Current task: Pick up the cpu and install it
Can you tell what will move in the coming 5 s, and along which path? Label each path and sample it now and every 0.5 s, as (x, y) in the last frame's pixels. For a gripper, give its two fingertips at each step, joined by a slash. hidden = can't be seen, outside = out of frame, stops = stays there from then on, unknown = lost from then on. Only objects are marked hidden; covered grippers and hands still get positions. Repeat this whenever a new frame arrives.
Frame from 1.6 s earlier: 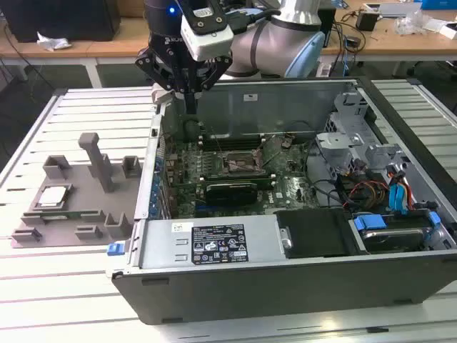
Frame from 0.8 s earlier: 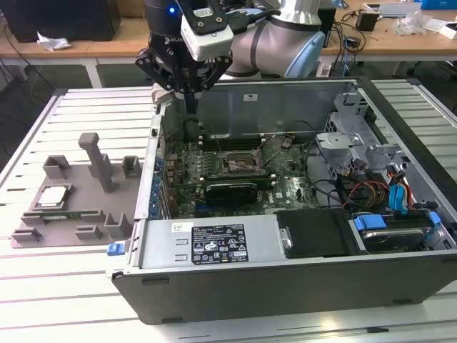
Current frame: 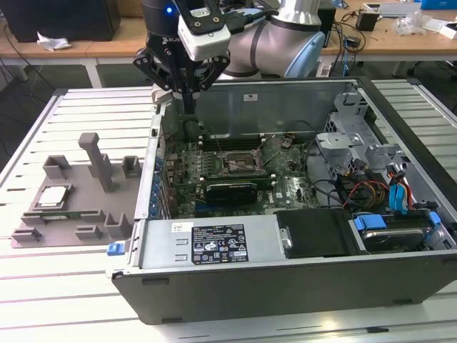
gripper: (193, 111)/(193, 111) (186, 111)/(186, 111) (181, 112)/(181, 112) (176, 112)/(176, 112) (164, 112)/(164, 112) (155, 112)/(155, 112) (146, 112)/(146, 112) (137, 112)/(137, 112) (128, 113)/(128, 113) (116, 113)/(116, 113) (105, 113)/(105, 113)

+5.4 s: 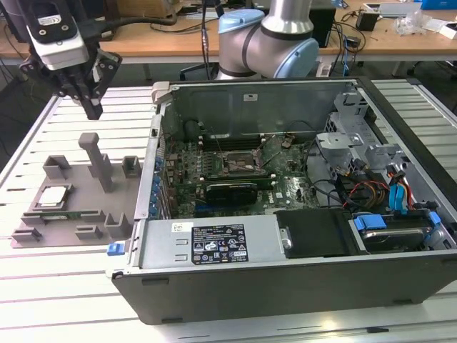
gripper: (98, 115)/(98, 115) (91, 118)/(91, 118) (85, 122)/(85, 122) (77, 126)/(77, 126) (68, 130)/(67, 130) (57, 135)/(56, 135) (51, 137)/(50, 137) (41, 141)/(40, 141) (36, 144)/(36, 144) (34, 147)/(34, 147) (33, 149)/(33, 149)

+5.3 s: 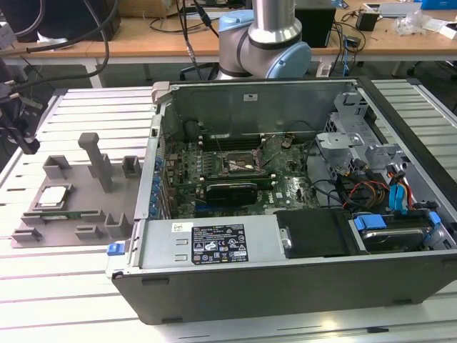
gripper: (33, 149)/(32, 149) (33, 149)/(32, 149) (33, 149)/(32, 149) (34, 152)/(34, 152) (37, 157)/(37, 157) (39, 162)/(39, 162) (41, 166)/(40, 166) (41, 169)/(40, 169) (42, 174)/(41, 174) (43, 178)/(43, 178) (44, 181)/(44, 181)

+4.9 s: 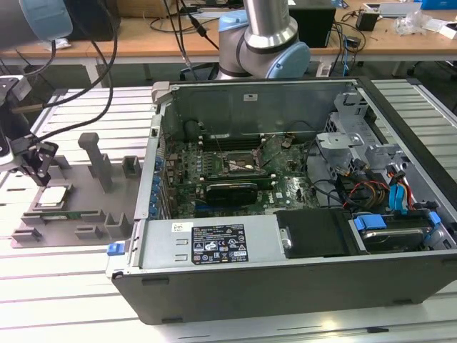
gripper: (44, 181)/(44, 181) (45, 184)/(45, 184) (48, 189)/(48, 189) (49, 192)/(49, 192) (50, 194)/(50, 194) (50, 194)/(50, 194) (53, 194)/(47, 194) (60, 193)/(39, 193) (63, 194)/(37, 194) stops

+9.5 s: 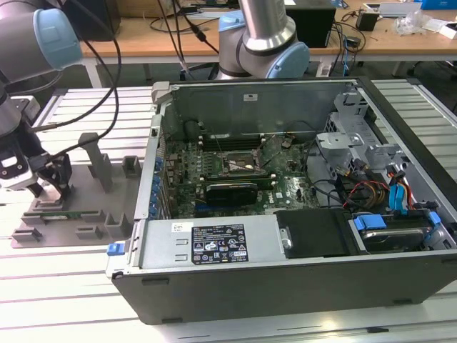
square silver CPU: (51, 194) (47, 188) (43, 182) (39, 175) (35, 169) (28, 160) (23, 151) (17, 144) (12, 136) (7, 127) (2, 119)
gripper: (64, 192)/(41, 192) (62, 190)/(39, 190) (59, 184)/(36, 185) (55, 177)/(31, 178) (50, 169)/(25, 169) (45, 160)/(19, 160) (39, 150)/(12, 151) (34, 143)/(7, 144) (29, 134)/(1, 135) (23, 125)/outside (19, 117)/outside

